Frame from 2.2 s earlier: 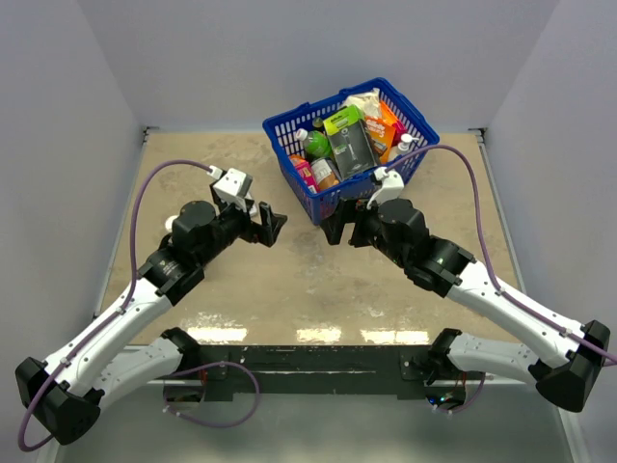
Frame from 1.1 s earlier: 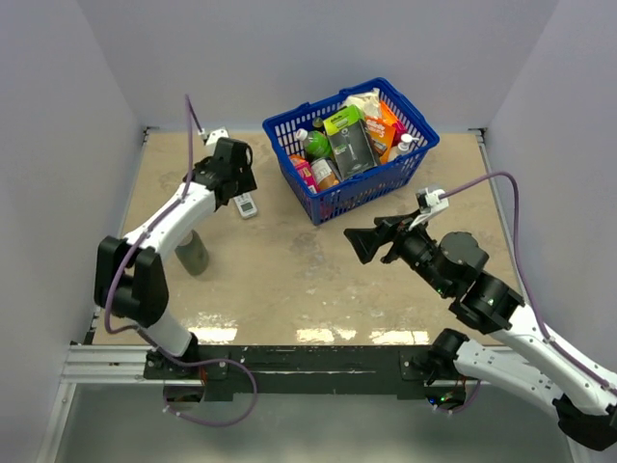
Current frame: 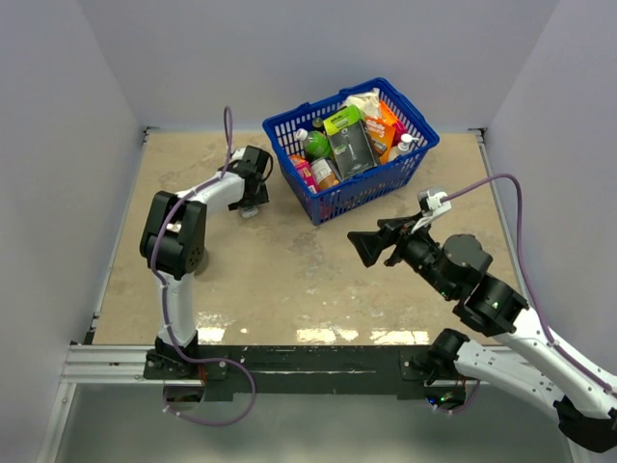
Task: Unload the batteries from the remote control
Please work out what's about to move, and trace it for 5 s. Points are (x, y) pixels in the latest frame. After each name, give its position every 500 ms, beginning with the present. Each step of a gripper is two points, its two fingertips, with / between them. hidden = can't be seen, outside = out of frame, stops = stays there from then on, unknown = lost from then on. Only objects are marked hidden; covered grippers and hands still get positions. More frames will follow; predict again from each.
white remote control: (244, 201) (246, 207) (254, 223) (268, 243) (286, 262) (293, 269) (295, 271) (297, 271) (301, 272) (298, 270) (294, 268)
robot's left gripper: (237, 206)/(257, 202) (238, 215)/(254, 212) (240, 222)/(257, 219) (259, 252)/(274, 253) (273, 270)/(284, 274) (282, 277)/(291, 282) (283, 279)/(292, 284) (287, 280)/(295, 286) (289, 281)/(296, 286) (291, 273)/(295, 277) (285, 272)/(292, 275)
robot's right gripper: (350, 232)/(378, 220) (352, 230)/(381, 222) (351, 229)/(380, 223) (333, 229)/(360, 216) (313, 249)/(326, 222) (295, 268)/(294, 240) (301, 276)/(297, 250) (302, 277)/(298, 253) (299, 268)/(311, 231) (308, 241)/(332, 228) (302, 267)/(310, 227)

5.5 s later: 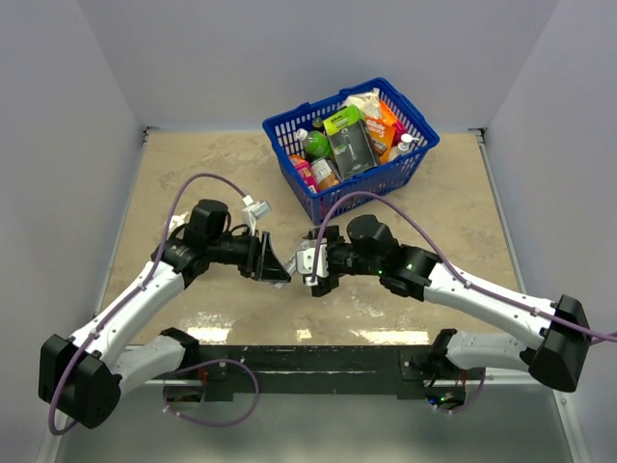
white remote control: (291, 266) (289, 270) (288, 260) (293, 258) (297, 251) (300, 248) (292, 254) (290, 257) (290, 256) (293, 256) (290, 271)
robot's left gripper: (282, 274)/(290, 277) (281, 273)/(290, 277) (273, 228)/(287, 233) (268, 190)/(282, 204) (281, 218)/(288, 232) (289, 229)/(289, 240) (295, 235)/(294, 241) (296, 236)/(296, 242) (296, 241)/(296, 243) (293, 237)/(295, 238) (290, 256)/(292, 257)
robot's right gripper: (306, 273)/(303, 238) (303, 264)/(301, 252) (298, 267)/(298, 260) (301, 260)/(305, 255) (293, 266)/(294, 264) (295, 266)/(295, 263) (289, 271)/(289, 268) (288, 273)/(288, 270) (288, 273)/(287, 271) (315, 265)/(325, 245) (314, 261)/(333, 236)

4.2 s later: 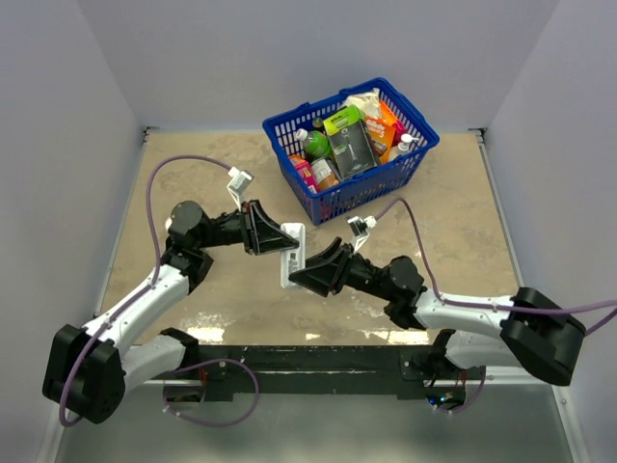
white remote control: (292, 256) (293, 256) (288, 281) (287, 293) (286, 297) stops
robot's left gripper: (298, 240)/(298, 242) (292, 245)/(294, 245) (288, 271)/(291, 271) (288, 286)/(290, 285) stops
robot's right gripper: (290, 274)/(290, 266) (320, 262)/(336, 238) (310, 261)/(328, 235) (287, 297)/(298, 265) (281, 331)/(286, 301) (286, 318)/(292, 292) (287, 319)/(293, 295) (288, 320)/(292, 297) (284, 320)/(288, 299) (286, 318)/(289, 300) (287, 316)/(290, 299)

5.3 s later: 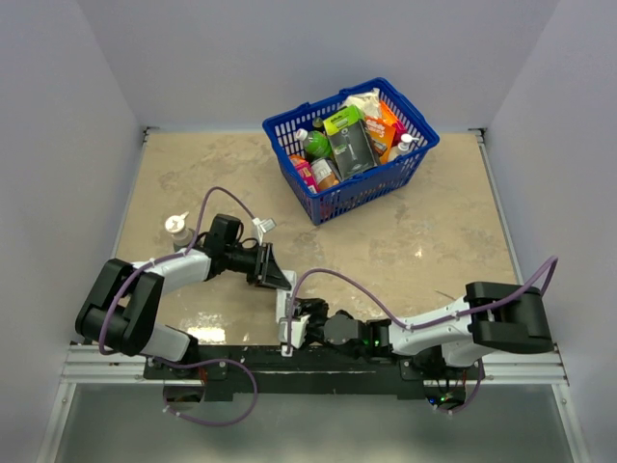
robot's left gripper: (288, 288)/(291, 288) (289, 293)/(291, 292) (290, 295)/(292, 294) (290, 294)/(292, 293) (290, 291)/(293, 290) (290, 292)/(293, 291) (290, 296)/(293, 295) (292, 280)/(294, 280) stops
robot's right gripper: (287, 313)/(291, 297) (288, 309)/(293, 291) (286, 325)/(289, 304) (285, 324)/(287, 304) (287, 317)/(290, 300) (288, 310)/(292, 294) (290, 305)/(297, 286) (293, 287)/(309, 270) (302, 270)/(311, 265) (291, 265)/(300, 261) (286, 260)/(290, 258)

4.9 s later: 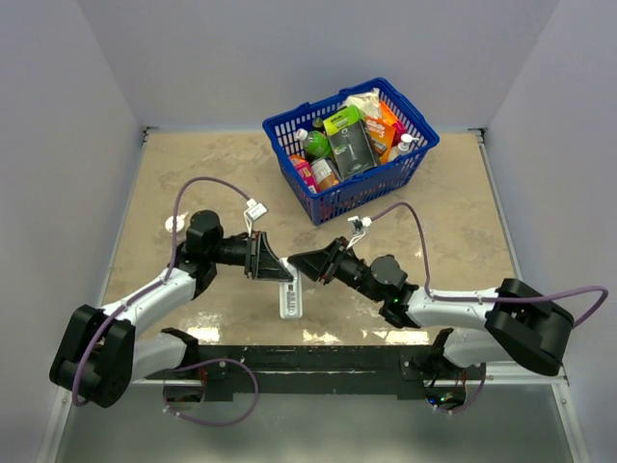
white remote control: (290, 288) (294, 287) (298, 281) (303, 274) (303, 277) (302, 278) (303, 280) (310, 265) (310, 277) (308, 287) (307, 288)
robot's left gripper: (293, 277)/(293, 278) (294, 280)/(293, 282) (296, 279)/(292, 283) (300, 283)/(299, 284) (300, 285)/(299, 285) (299, 287)/(298, 287) (300, 287)/(298, 288) (293, 257)/(299, 263) (275, 249)/(280, 261) (295, 275)/(298, 290) (294, 280)/(298, 298)
robot's right gripper: (289, 258)/(292, 256) (289, 262)/(290, 261) (306, 247)/(307, 247) (309, 242)/(310, 242) (305, 257)/(309, 255) (297, 258)/(303, 255) (301, 262)/(304, 261) (309, 248)/(312, 248) (306, 262)/(308, 263) (301, 272)/(304, 273) (301, 272)/(303, 273)

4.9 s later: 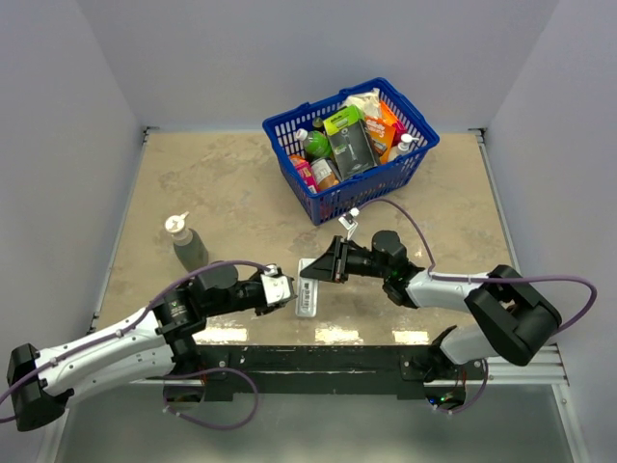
robot's left gripper: (294, 280)/(297, 295) (295, 280)/(300, 304) (298, 281)/(302, 305) (300, 280)/(305, 307) (302, 281)/(305, 308) (302, 278)/(306, 304) stops

